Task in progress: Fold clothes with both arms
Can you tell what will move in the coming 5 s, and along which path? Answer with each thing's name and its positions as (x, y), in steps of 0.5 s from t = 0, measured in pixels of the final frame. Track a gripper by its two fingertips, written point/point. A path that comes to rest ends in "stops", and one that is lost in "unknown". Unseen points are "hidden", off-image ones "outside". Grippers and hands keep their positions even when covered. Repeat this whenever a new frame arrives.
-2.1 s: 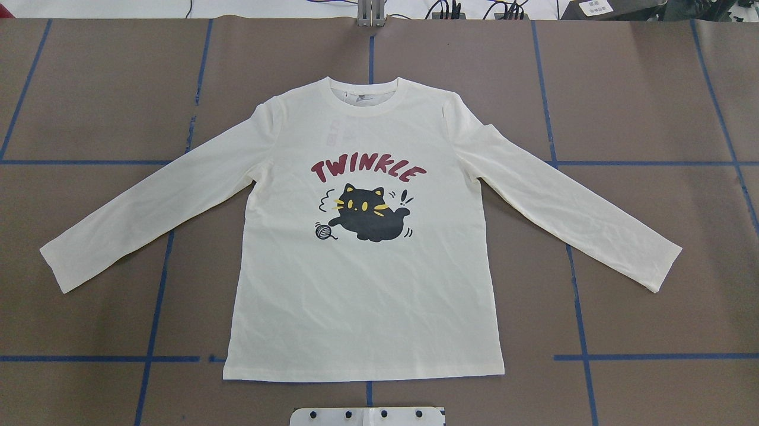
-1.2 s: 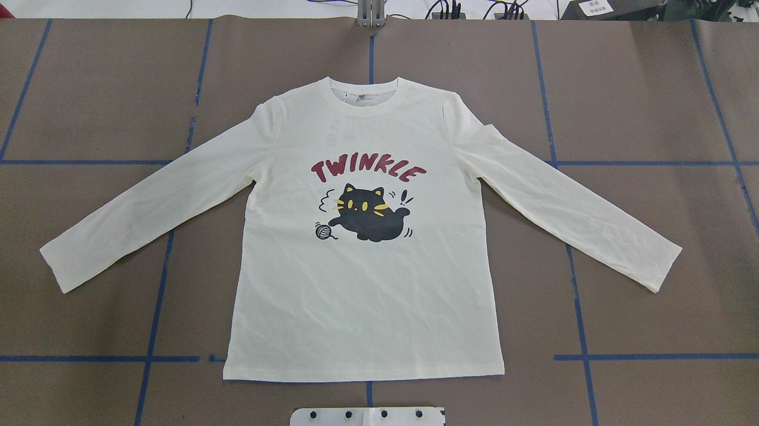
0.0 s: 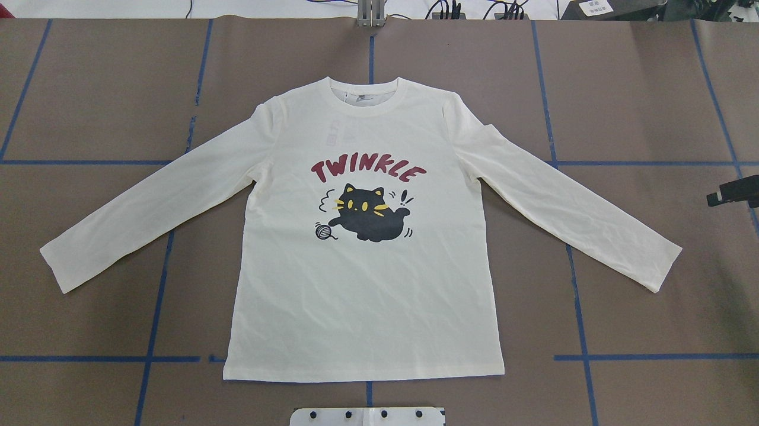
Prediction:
robot's right gripper: (710, 202)/(748, 203) (677, 241)/(718, 239) (645, 253)/(684, 252) (648, 257)/(688, 256) (646, 263)/(686, 262) (646, 268)/(684, 266) (651, 269)/(677, 268) (649, 269)/(675, 267) (652, 268)/(667, 267) (656, 263)/(657, 263) (621, 238)/(622, 238)

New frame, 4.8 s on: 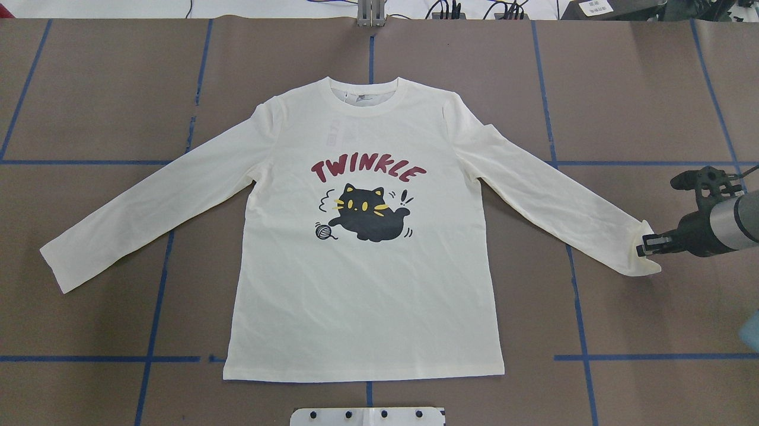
white long-sleeve cat shirt: (361, 230) (355, 228) (348, 227) (341, 227) (334, 229) stops
robot's left gripper: outside outside outside outside outside outside outside outside outside outside outside/(34, 194)
robot's right gripper: (639, 251)/(640, 251) (575, 195)/(575, 195) (498, 130)/(499, 130) (427, 75)/(428, 75) (338, 79)/(339, 79) (287, 100)/(288, 100) (271, 111)/(271, 111) (236, 118)/(261, 120) (248, 123)/(295, 129) (347, 115)/(392, 122) (471, 130)/(516, 128)

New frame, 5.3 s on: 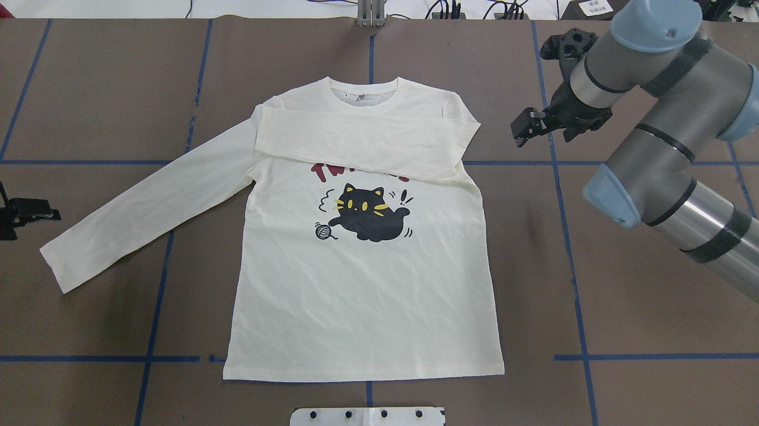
white long-sleeve cat shirt: (332, 230) (332, 230) (332, 230) (332, 230) (332, 230) (332, 230) (333, 230) (334, 230) (336, 230) (343, 229) (352, 229)
robot's left gripper: (13, 233)/(54, 216) (27, 264)/(69, 245) (30, 270)/(71, 252) (32, 273)/(72, 257) (41, 270)/(68, 259) (49, 268)/(67, 261) (60, 263)/(61, 263) (73, 256)/(74, 256) (121, 209)/(122, 208) (174, 125)/(175, 125) (260, 75)/(261, 75)
robot's right gripper: (516, 143)/(560, 138) (539, 154)/(582, 147) (539, 154)/(583, 148) (540, 154)/(583, 148) (540, 154)/(583, 148) (540, 154)/(584, 148) (540, 154)/(584, 148) (552, 157)/(595, 151) (589, 169)/(634, 165) (628, 187)/(676, 185) (639, 196)/(686, 194)

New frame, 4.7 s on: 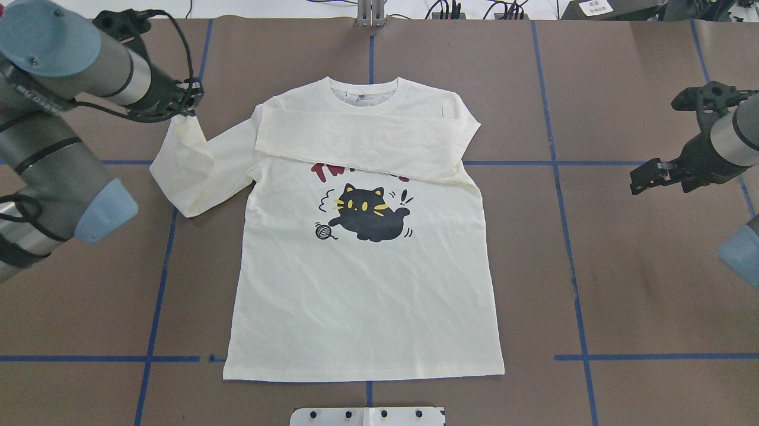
white long-sleeve cat shirt: (347, 228) (355, 229) (361, 230) stops
robot's left gripper: (207, 99)/(208, 98) (308, 73)/(309, 72) (386, 88)/(387, 88) (412, 90)/(413, 89) (424, 97)/(425, 96) (438, 111)/(444, 108) (427, 114)/(461, 100) (378, 135)/(422, 124) (295, 163)/(343, 161) (234, 183)/(286, 186) (226, 184)/(279, 188)
robot's right gripper: (636, 192)/(683, 189) (639, 198)/(686, 196) (640, 199)/(686, 197) (640, 200)/(687, 198) (640, 200)/(687, 199) (640, 200)/(686, 199) (637, 198)/(683, 196) (616, 192)/(662, 192) (553, 220)/(597, 223) (494, 266)/(538, 273) (466, 312)/(511, 317)

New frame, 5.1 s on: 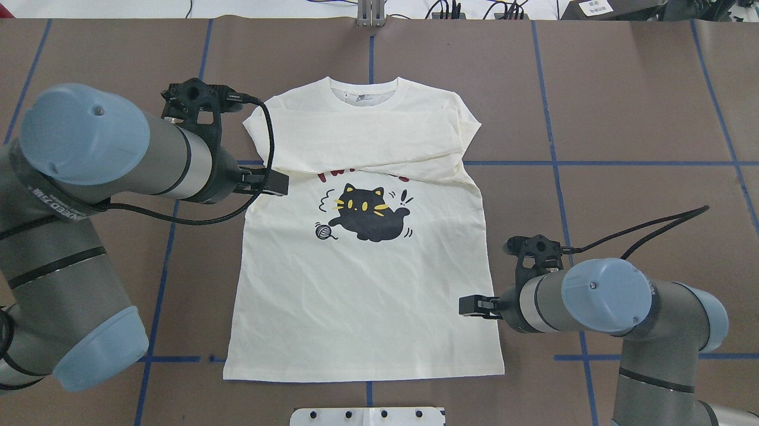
robot's left gripper: (226, 184)/(279, 188) (226, 184)/(280, 188) (227, 184)/(280, 188) (227, 184)/(280, 188) (226, 185)/(280, 189) (204, 203)/(257, 203) (190, 275)/(242, 265) (200, 351)/(250, 337) (209, 372)/(256, 358) (216, 372)/(260, 358) (217, 371)/(256, 359)
robot's right gripper: (466, 318)/(511, 322) (467, 345)/(513, 348) (469, 359)/(512, 362) (485, 361)/(499, 362) (493, 360)/(495, 360) (493, 357)/(494, 357) (488, 346)/(489, 346) (484, 339)/(485, 339) (482, 335)/(483, 336) stops

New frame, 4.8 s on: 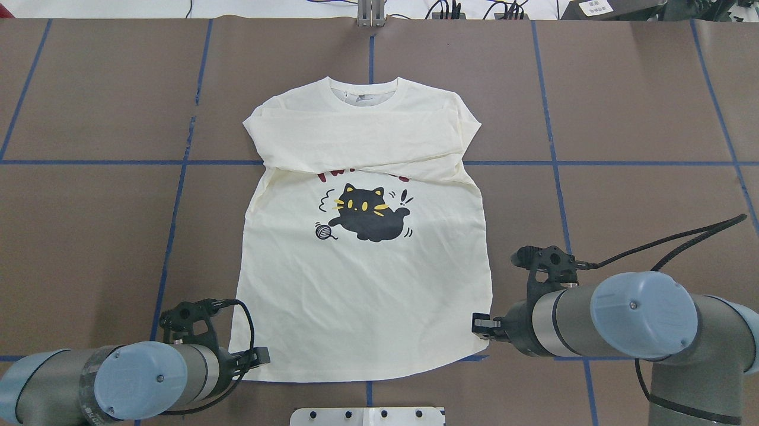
white long-sleeve cat shirt: (363, 231) (363, 231) (363, 231) (363, 231) (363, 231) (363, 231) (363, 231) (363, 231) (362, 232) (360, 252) (363, 274)
robot's left gripper: (216, 372)/(258, 359) (219, 370)/(253, 360) (227, 368)/(247, 362) (228, 367)/(245, 362) (215, 367)/(235, 361) (216, 369)/(237, 363) (220, 369)/(233, 365) (226, 368)/(227, 368) (222, 369)/(223, 369) (221, 395)/(222, 395) outside
robot's right gripper: (483, 333)/(484, 333) (482, 333)/(483, 333) (483, 333)/(484, 333) (483, 332)/(484, 332) (482, 331)/(483, 332) (486, 329)/(487, 330) (487, 328)/(489, 328) (488, 328)/(490, 328) (489, 328)/(491, 328) (496, 342)/(497, 342) (522, 384)/(523, 385)

